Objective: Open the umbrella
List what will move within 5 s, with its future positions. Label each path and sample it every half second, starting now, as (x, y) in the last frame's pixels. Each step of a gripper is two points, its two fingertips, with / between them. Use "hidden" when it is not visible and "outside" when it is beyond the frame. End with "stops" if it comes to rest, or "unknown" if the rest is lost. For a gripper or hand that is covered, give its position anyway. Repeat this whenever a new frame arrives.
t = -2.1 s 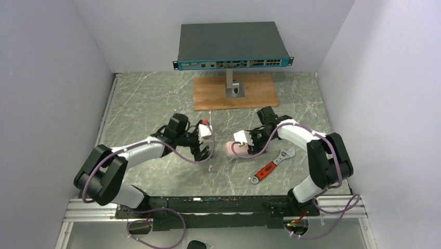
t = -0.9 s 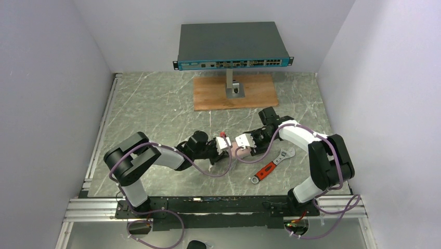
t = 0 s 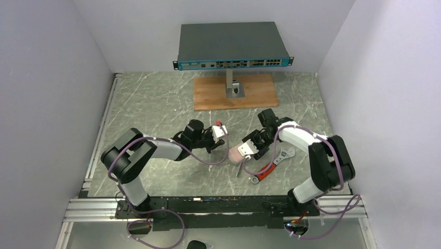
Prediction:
robot's left gripper: (224, 143)/(224, 143) (220, 152)/(222, 162) (227, 155)/(229, 160) (226, 155)/(226, 155) (226, 153)/(226, 153) (230, 157)/(230, 157) (238, 159)/(238, 159) (237, 158)/(237, 158) (233, 145)/(233, 145) (238, 148)/(238, 148) (239, 152)/(239, 152)
robot's right gripper: (254, 152)/(248, 143) (254, 151)/(247, 143) (254, 151)/(247, 143) (254, 152)/(246, 143) (251, 149)/(244, 131) (259, 135)/(271, 125) (248, 137)/(259, 138) (244, 142)/(251, 142) (244, 144)/(249, 142) (248, 136)/(262, 136) (248, 142)/(254, 143)

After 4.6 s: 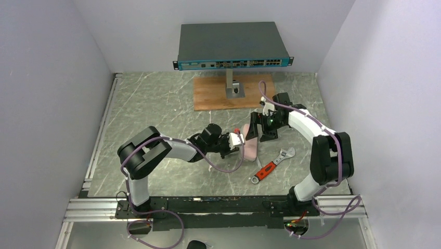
pink umbrella case: (250, 143) (247, 143) (243, 143) (244, 144) (247, 145) (250, 147) (247, 146) (244, 139) (247, 135) stops
robot's left gripper: (239, 150)/(239, 150) (238, 152)/(238, 152) (229, 135)/(229, 135) (222, 138)/(222, 138) (231, 147)/(231, 147) (231, 145)/(231, 145) (227, 148)/(227, 148) (225, 147)/(225, 147) (234, 151)/(234, 151) stops
robot's right gripper: (246, 138)/(260, 140) (249, 141)/(251, 141) (247, 141)/(247, 141) (243, 133)/(249, 127) (258, 140)/(272, 140) (255, 151)/(267, 156) (263, 152)/(263, 152) (262, 135)/(262, 135) (260, 122)/(276, 127) (245, 131)/(257, 140) (250, 136)/(251, 137)

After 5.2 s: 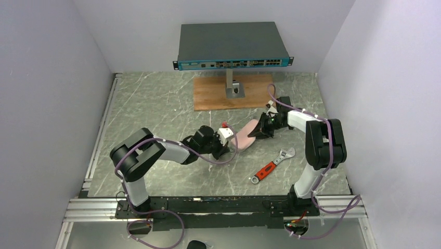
pink umbrella case: (246, 135) (245, 140) (241, 144) (239, 143) (237, 142) (235, 143) (238, 142) (238, 143) (240, 139) (288, 130) (298, 130)
beige folding umbrella: hidden hidden hidden (242, 144) (241, 144) (240, 144) (240, 144) (240, 144) (243, 140) (294, 126) (306, 96)
robot's left gripper: (229, 150)/(229, 150) (228, 143)/(228, 143) (232, 135)/(233, 137) (209, 113)/(220, 128) (192, 110)/(204, 124) (195, 119)/(204, 135) (191, 119)/(202, 134) (189, 118)/(200, 133) (185, 119)/(197, 134) (185, 117)/(197, 132) (179, 112)/(192, 126)
robot's right gripper: (251, 137)/(252, 138) (248, 141)/(248, 141) (246, 145)/(247, 145) (242, 138)/(248, 138) (227, 132)/(232, 130) (216, 132)/(224, 124) (237, 128)/(246, 122) (234, 144)/(246, 138) (243, 136)/(244, 136) (295, 123)/(296, 123) (310, 87)/(310, 86)

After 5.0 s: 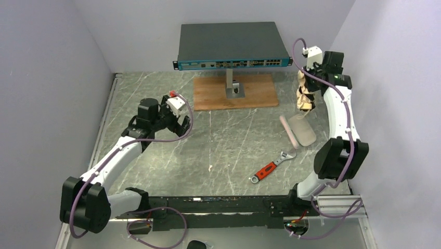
beige folding umbrella: (305, 92) (242, 101) (214, 119) (214, 121) (210, 117) (205, 109) (213, 90) (227, 64) (225, 65) (233, 61) (223, 71)
robot's left gripper: (178, 111)/(192, 125) (189, 99)/(195, 120) (204, 102)/(207, 124) (208, 114)/(209, 118) (208, 103)/(209, 109) (214, 92)/(214, 97) (180, 76)/(192, 94) (195, 93)/(203, 106) (204, 99)/(204, 99) (188, 123)/(189, 124) (191, 101)/(197, 117)
robot's right gripper: (308, 85)/(309, 85) (243, 97)/(244, 96) (215, 116)/(215, 115) (214, 121)/(213, 119) (215, 122)/(218, 101) (206, 113)/(206, 111) (232, 77)/(232, 77) (228, 65)/(228, 65) (224, 68)/(224, 68) (242, 55)/(242, 55) (230, 67)/(231, 66)

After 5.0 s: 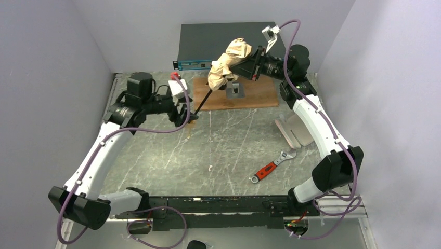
beige folding umbrella: (223, 72) (225, 72) (226, 76) (218, 98) (217, 108) (216, 113) (216, 113) (215, 110) (209, 97) stops
robot's left gripper: (192, 101)/(198, 117) (185, 128)/(187, 131) (180, 118)/(185, 133) (187, 90)/(192, 112) (201, 91)/(202, 105) (212, 98)/(211, 105) (210, 101)/(210, 109) (208, 104)/(208, 104) (209, 99)/(208, 117) (189, 84)/(197, 107) (209, 95)/(210, 101)
robot's right gripper: (229, 68)/(230, 67) (238, 62)/(239, 61) (241, 60)/(242, 59) (226, 86)/(226, 83) (221, 98)/(220, 95) (219, 107)/(218, 103) (219, 106)/(219, 103) (219, 106)/(219, 102) (215, 91)/(215, 88) stops

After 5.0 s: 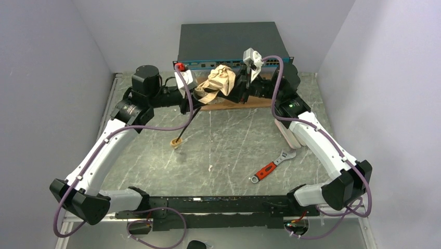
beige folding umbrella: (208, 96) (205, 99) (202, 80) (196, 49) (174, 38) (148, 47) (143, 80) (134, 96) (135, 109) (137, 123) (141, 140)
robot's left gripper: (208, 97)/(209, 100) (195, 98)/(196, 101) (196, 78)/(197, 81) (191, 52)/(192, 54) (166, 39)/(167, 40) (135, 56)/(138, 57) (112, 103)/(138, 115) (135, 108)/(141, 129) (152, 114)/(149, 131) (164, 126)/(163, 130) (167, 130)/(167, 130)
robot's right gripper: (215, 91)/(216, 87) (240, 100)/(248, 83) (234, 108)/(242, 92) (196, 99)/(200, 82) (177, 91)/(179, 81) (166, 95)/(166, 95) (172, 117)/(172, 117) (168, 128)/(169, 128) (173, 139)/(173, 138) (174, 144)/(174, 144) (190, 91)/(193, 81)

